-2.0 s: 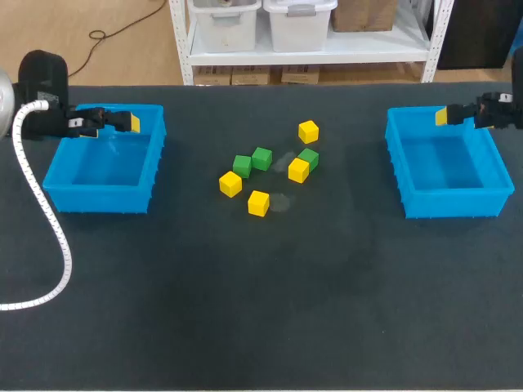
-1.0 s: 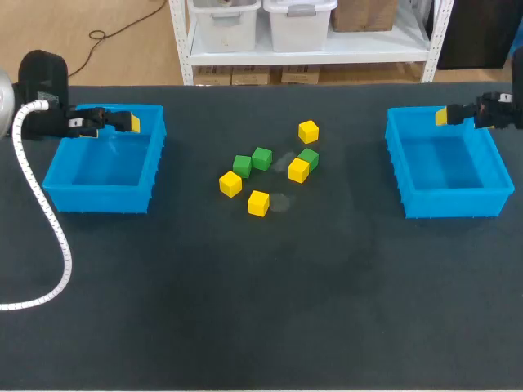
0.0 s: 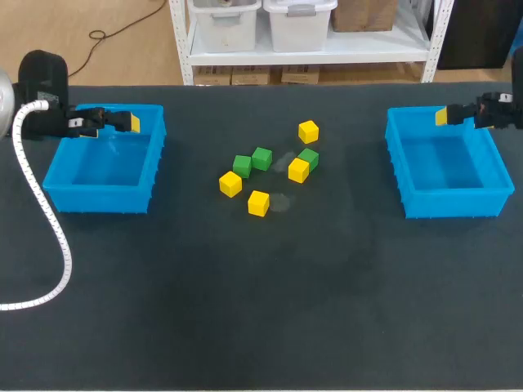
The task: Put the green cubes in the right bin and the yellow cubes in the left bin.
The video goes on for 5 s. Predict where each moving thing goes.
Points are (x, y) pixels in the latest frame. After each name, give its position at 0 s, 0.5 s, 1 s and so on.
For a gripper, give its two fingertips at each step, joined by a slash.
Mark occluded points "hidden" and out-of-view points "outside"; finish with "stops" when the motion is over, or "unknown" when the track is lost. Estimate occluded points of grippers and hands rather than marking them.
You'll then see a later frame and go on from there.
robot's right gripper: (440, 121)/(476, 123) (431, 91)/(467, 86) (394, 64)/(425, 39) (342, 61)/(356, 20) (317, 84)/(309, 39) (326, 111)/(295, 72) (335, 135)/(293, 109) (325, 146)/(287, 118) (328, 150)/(293, 123) (325, 159)/(291, 132) (322, 162)/(290, 134)

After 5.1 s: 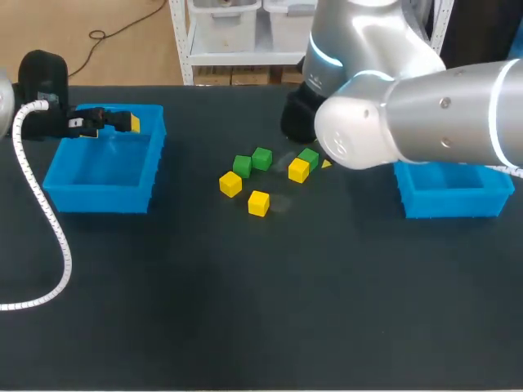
green cube: (308, 159) (308, 159) (308, 159) (306, 159) (300, 131) (328, 93) (394, 82) (431, 123) (417, 158) (419, 161) hidden
robot's right gripper: (323, 162)/(291, 135) (325, 168)/(292, 143) (327, 175)/(294, 150) (317, 165)/(299, 150) (300, 132)/(292, 121) (335, 86)/(332, 72) (406, 94)/(409, 80) (440, 128)/(449, 117) (407, 128)/(431, 98) (338, 126)/(358, 81) (299, 139)/(307, 94)

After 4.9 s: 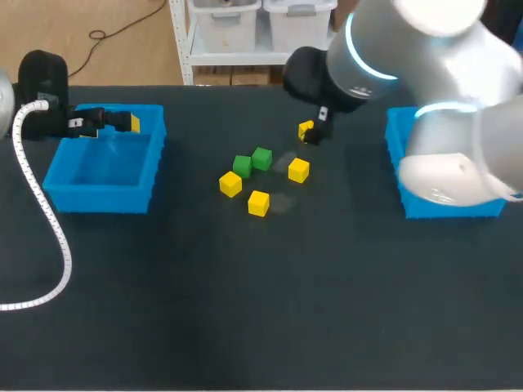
green cube: (261, 158) (261, 158) (261, 158) (261, 158) (261, 158) (261, 158) (261, 158) (261, 158) (260, 145) (285, 124) (349, 112)
robot's right gripper: (306, 136)/(315, 90) (275, 138)/(280, 96) (274, 134)/(278, 94) (267, 140)/(269, 102) (258, 143)/(263, 110) (251, 153)/(258, 120) (255, 165)/(264, 132) (259, 172)/(268, 139) (260, 159)/(263, 147) (273, 121)/(280, 109) (317, 115)/(329, 105)

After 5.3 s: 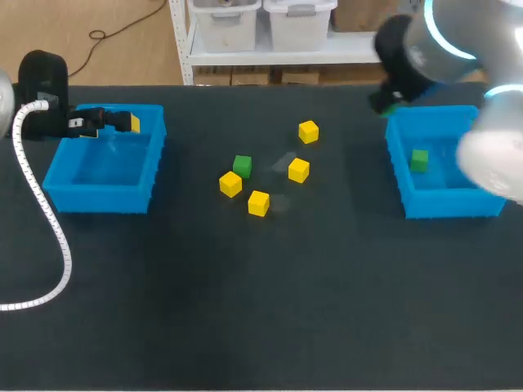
green cube: (388, 105) (412, 114) (436, 124) (457, 142) (472, 168) hidden (472, 168) (472, 168) hidden hidden hidden
robot's right gripper: (381, 109)/(396, 102) (448, 141)/(466, 136) (458, 129)/(477, 123) (438, 131)/(460, 124) (351, 116)/(387, 87) (294, 107)/(317, 71) (254, 115)/(263, 76) (245, 132)/(252, 100) (242, 140)/(247, 109) (241, 158)/(247, 128) (241, 164)/(247, 135)

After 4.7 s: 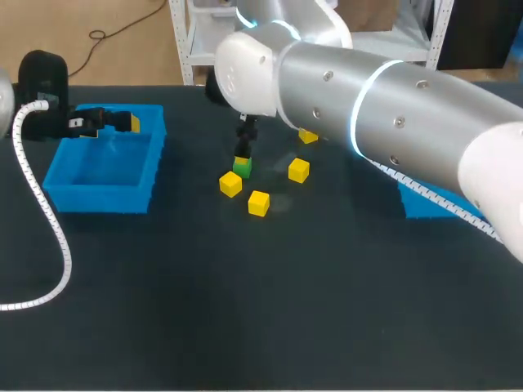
green cube: (242, 167) (242, 167) (242, 167) (242, 162) (254, 116) (331, 103) (424, 100) (467, 147) (473, 151) (459, 146) (448, 155)
robot's right gripper: (241, 161)/(247, 131) (241, 166)/(247, 137) (240, 172)/(246, 143) (241, 166)/(243, 153) (247, 116)/(252, 105) (306, 88)/(315, 80) (419, 107)/(434, 101) (472, 164)/(490, 163) (464, 156)/(482, 154) (452, 136)/(476, 132) (437, 137)/(485, 130)

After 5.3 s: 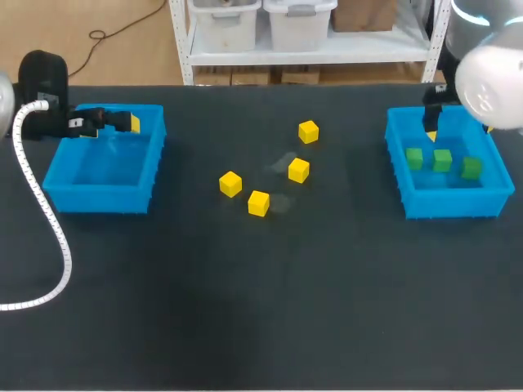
yellow cube: (230, 184) (230, 184) (230, 184) (230, 184) (230, 184) (230, 184) (217, 164) (186, 114) (143, 130) (118, 153) (119, 172)
robot's left gripper: (97, 134)/(136, 129) (104, 128)/(143, 127) (160, 120)/(199, 124) (197, 144)/(235, 153) (208, 174)/(245, 182) (214, 183)/(240, 192) (221, 174)/(232, 179) (174, 113)/(188, 119) (107, 120)/(123, 124) (111, 113)/(149, 119) (193, 116)/(229, 130)

